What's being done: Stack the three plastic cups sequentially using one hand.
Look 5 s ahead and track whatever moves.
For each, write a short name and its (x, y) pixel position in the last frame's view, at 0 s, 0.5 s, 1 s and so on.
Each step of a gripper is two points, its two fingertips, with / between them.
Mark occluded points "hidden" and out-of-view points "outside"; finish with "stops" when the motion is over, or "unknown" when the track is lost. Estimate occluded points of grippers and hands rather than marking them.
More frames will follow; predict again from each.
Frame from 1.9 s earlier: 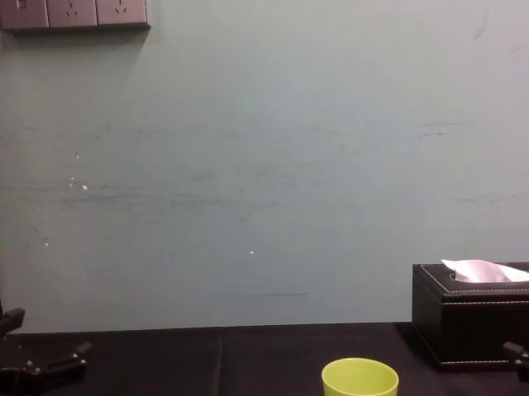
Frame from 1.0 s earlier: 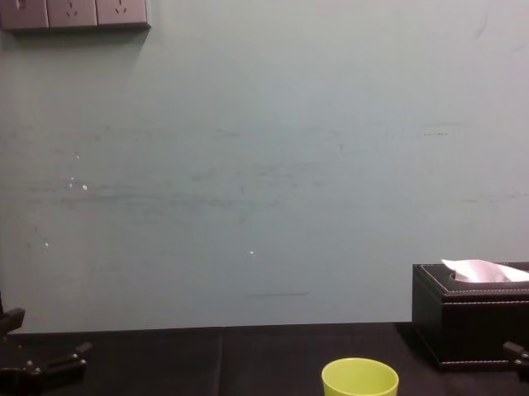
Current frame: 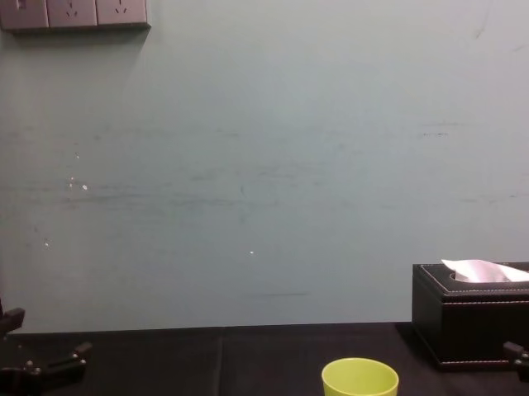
right gripper: (507, 347)/(527, 316) (514, 337)/(527, 307) outside outside outside outside outside outside outside outside outside

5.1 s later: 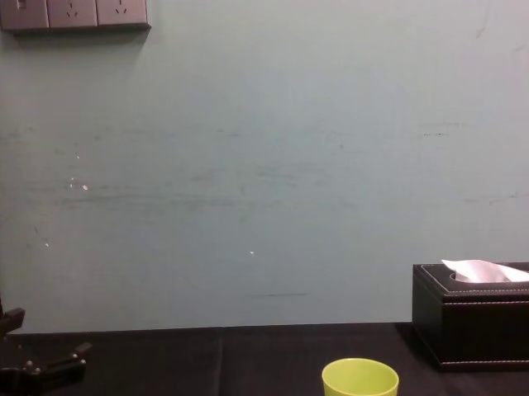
purple plastic cup: hidden hidden hidden (481, 391) (446, 369) (401, 342) (357, 314) (358, 319) (358, 325) (358, 335) (358, 345)
right gripper: outside outside outside (460, 394)/(491, 370) (423, 372)/(453, 347) (376, 342)/(405, 319) (330, 313)/(357, 291) (331, 316)/(358, 296) (332, 321)/(358, 301) (332, 332)/(358, 311) (332, 343)/(359, 321)

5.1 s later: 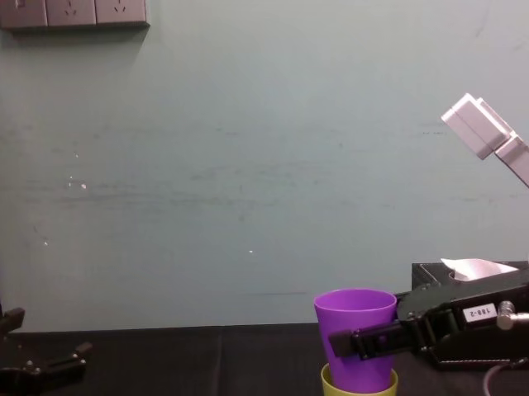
purple plastic cup: (358, 346) (359, 364) (360, 382) (360, 394) stops
right gripper: (332, 345)/(359, 323) (332, 347)/(359, 320) (331, 348)/(360, 316) (334, 347)/(364, 310) (364, 349)/(387, 305) (404, 378)/(416, 344) (422, 394)/(430, 389) outside outside outside outside

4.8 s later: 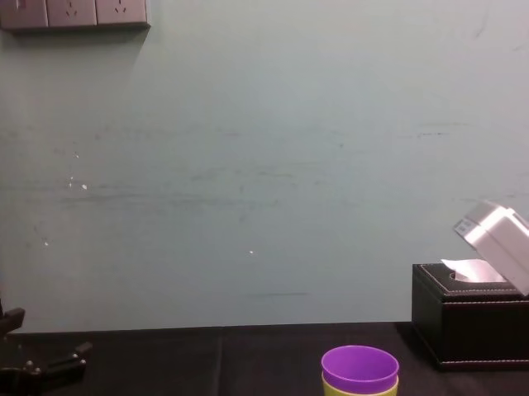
blue plastic cup: hidden hidden hidden hidden hidden hidden hidden (351, 368) (365, 322) (362, 313) (360, 305)
right gripper: outside outside outside outside outside outside outside (333, 370)/(351, 351) (345, 327)/(367, 298) (342, 317)/(365, 291) (339, 306)/(363, 284)

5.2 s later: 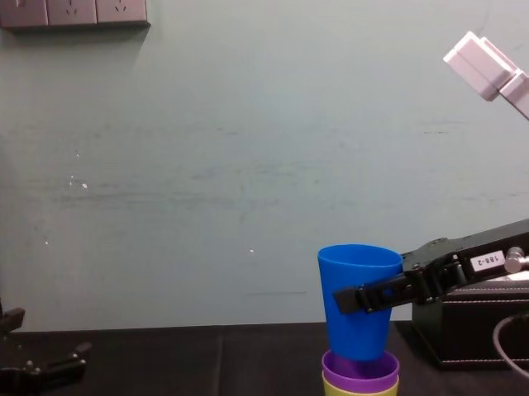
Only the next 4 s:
blue plastic cup: (359, 301) (356, 312) (355, 326) (357, 341) (359, 360) (361, 378) (361, 385) stops
right gripper: (337, 302)/(362, 281) (334, 314)/(359, 293) (334, 330)/(358, 307) (335, 343)/(361, 318) (334, 344)/(362, 314) (333, 344)/(363, 309) (356, 310)/(388, 279) (443, 289)/(479, 259) (480, 343)/(519, 313)

